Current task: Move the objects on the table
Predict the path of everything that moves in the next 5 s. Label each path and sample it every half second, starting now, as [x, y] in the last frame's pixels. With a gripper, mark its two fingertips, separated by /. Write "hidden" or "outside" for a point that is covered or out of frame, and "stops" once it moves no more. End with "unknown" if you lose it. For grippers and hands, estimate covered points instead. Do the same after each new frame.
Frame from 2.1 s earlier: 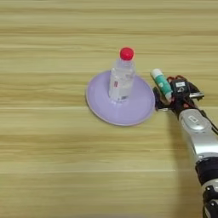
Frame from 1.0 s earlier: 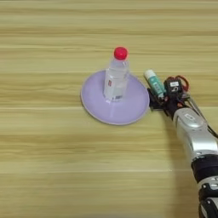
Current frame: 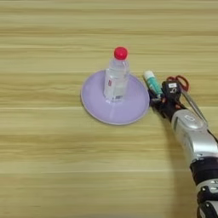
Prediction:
clear bottle with red cap: [117, 77] [117, 77] [117, 77] [117, 77] [116, 77] [114, 77] [111, 77] stops
green and white glue stick: [155, 87] [164, 76] [150, 71] [139, 80] [136, 86] [132, 91] stops
black robot gripper: [149, 90]/[163, 85] [157, 78]/[172, 76] [143, 75]/[157, 72] [132, 84]/[146, 80] [128, 88]/[142, 83] [122, 91]/[140, 84] [115, 97]/[140, 85] [109, 100]/[137, 85] [104, 97]/[131, 83] [99, 90]/[126, 76] [94, 85]/[122, 71]

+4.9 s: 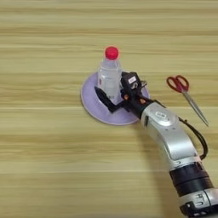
clear bottle with red cap: [109, 76] [109, 76] [112, 75] [117, 70] [129, 64] [148, 59] [163, 56] [161, 59] [159, 63] [159, 65] [160, 65]
black robot gripper: [95, 86]/[122, 72] [92, 81]/[121, 68] [98, 77]/[122, 68] [103, 72]/[127, 65] [115, 65]/[139, 59] [133, 59]/[158, 55] [148, 55]/[173, 53] [147, 59]/[171, 56] [146, 63]/[169, 59] [144, 65]/[170, 61] [142, 65]/[173, 61]

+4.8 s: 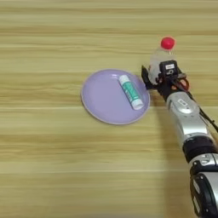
red-handled scissors: [186, 96] [186, 96] [186, 96] [186, 96] [186, 96] [186, 96] [186, 95] [186, 94] [186, 94] [189, 93] [193, 91]
black robot gripper: [142, 65]/[172, 61] [141, 64]/[173, 60] [143, 67]/[177, 63] [147, 75]/[182, 71] [160, 84]/[194, 78] [176, 92]/[209, 83] [178, 89]/[209, 75] [177, 86]/[207, 71] [176, 90]/[205, 74] [182, 90]/[211, 75] [188, 88]/[216, 73]

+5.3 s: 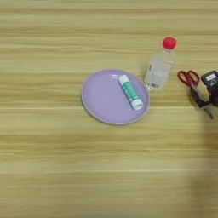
red-handled scissors: [195, 90] [200, 90] stops
black robot gripper: [191, 88]/[216, 72] [197, 85]/[216, 72] [203, 73]/[216, 66] [216, 89]/[216, 77] [216, 106]/[216, 91] [216, 104]/[216, 89] [216, 100]/[216, 86] outside outside outside outside

